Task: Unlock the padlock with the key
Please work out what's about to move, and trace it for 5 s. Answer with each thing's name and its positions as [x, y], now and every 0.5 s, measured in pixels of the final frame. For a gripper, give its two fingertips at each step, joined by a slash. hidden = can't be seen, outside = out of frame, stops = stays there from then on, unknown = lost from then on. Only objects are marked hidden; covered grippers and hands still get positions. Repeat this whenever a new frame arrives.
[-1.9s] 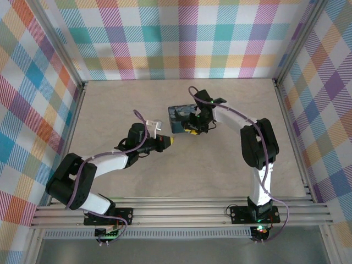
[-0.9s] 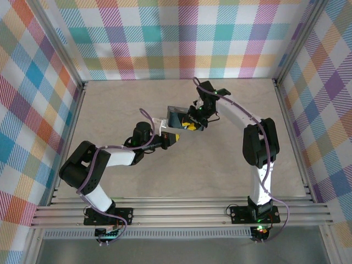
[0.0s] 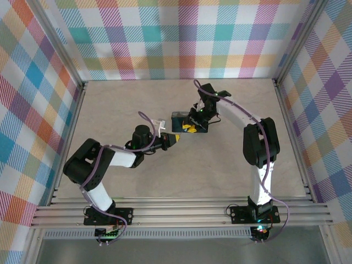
small blue padlock: [188, 129] [189, 129] [189, 130] [190, 129] [190, 129] [191, 131] [191, 134] [191, 136] [190, 138] [192, 140] [194, 141]
small silver keys: [185, 131] [186, 131] [185, 132] [186, 132] [186, 131] [187, 134] [187, 137] [188, 140] [190, 142] [192, 144] [194, 143]
robot's left gripper: [179, 136]/[179, 136] [179, 136]/[179, 136] [181, 135]/[181, 135] [182, 134]/[182, 134] [184, 132]/[184, 132] [187, 134]/[187, 134] [186, 138]/[186, 138] [187, 139]/[187, 139] [190, 145]/[190, 145] [192, 153]/[192, 153] [180, 147]/[181, 147]
robot's right gripper: [185, 128]/[188, 130] [185, 127]/[188, 129] [185, 128]/[188, 130] [185, 128]/[188, 130] [186, 128]/[189, 130] [187, 129]/[190, 131] [187, 133]/[190, 135] [186, 133]/[190, 136] [187, 137]/[191, 140] [183, 141]/[191, 146] [193, 142]/[199, 144]

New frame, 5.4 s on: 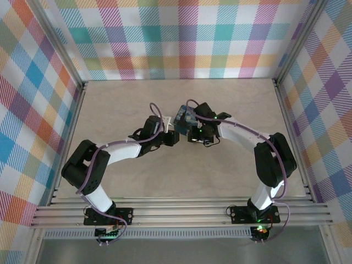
blue patterned tin box: [191, 122] [192, 121] [193, 121] [192, 120] [193, 121] [196, 121] [197, 121] stops
small blue padlock: [194, 140] hidden hidden hidden [195, 140] [200, 140] [201, 140] stops
robot's right gripper: [191, 140]/[197, 141] [187, 137]/[192, 137] [189, 140]/[195, 139] [189, 137]/[190, 137] [194, 140]/[194, 140] [196, 141]/[197, 141] [200, 140]/[200, 140] [201, 139]/[201, 139] [204, 137]/[205, 137] [206, 135]/[207, 136] [203, 141]/[209, 145]

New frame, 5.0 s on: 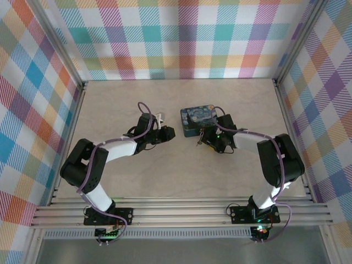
small silver keys: [199, 143] [199, 143] [199, 142] [198, 142] [198, 141] [198, 139] [198, 137] [197, 137] hidden hidden [194, 136]
robot's right gripper: [203, 141]/[209, 145] [201, 141]/[208, 145] [199, 140]/[206, 143] [199, 136]/[205, 139] [199, 138]/[206, 141] [202, 139]/[205, 141] [203, 135]/[205, 135] [197, 134]/[204, 135] [196, 133]/[203, 134] [198, 136]/[202, 137] [201, 138]/[201, 138]

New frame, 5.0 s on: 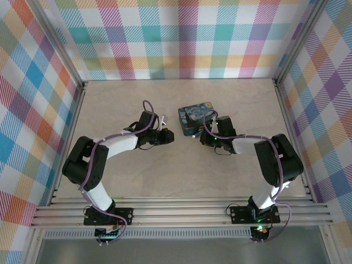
blue patterned tin box: [197, 118] [197, 118] [193, 116] [190, 114] stops
small blue padlock: [198, 135] [198, 134] [195, 131] [194, 129] [193, 128] [193, 128] [193, 127] [196, 125] [209, 118] [228, 114] [235, 120]
small silver keys: [194, 136] [194, 136] [194, 134] [192, 132] [190, 131] [190, 131] [190, 130] [191, 129] [205, 121] [225, 116] [232, 120]
robot's left gripper: [172, 138]/[174, 138] [174, 136]/[176, 136] [177, 134]/[179, 134] [178, 133]/[180, 132] [178, 132]/[180, 131] [177, 132]/[179, 132] [177, 131]/[179, 130] [177, 131]/[179, 130] [177, 125]/[179, 124] [174, 118]/[177, 118] [161, 117]/[170, 118]
robot's right gripper: [201, 138]/[201, 138] [196, 137]/[203, 140] [193, 130]/[200, 133] [195, 131]/[197, 132] [194, 130]/[194, 130] [195, 130]/[195, 131] [195, 129]/[195, 129] [195, 126]/[196, 126] [215, 119]/[215, 119] [233, 113]/[234, 113] [229, 113]/[244, 119]

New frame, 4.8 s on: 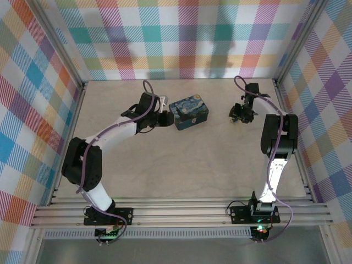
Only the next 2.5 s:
robot's left gripper: [168, 119]/[172, 119] [141, 110]/[160, 112] [113, 128]/[134, 129] [117, 134]/[135, 135] [114, 130]/[132, 130] [114, 130]/[132, 129]
robot's right gripper: [232, 117]/[239, 120] [234, 108]/[251, 113] [236, 137]/[255, 139] [234, 134]/[253, 134] [233, 130]/[251, 130] [233, 125]/[251, 125]

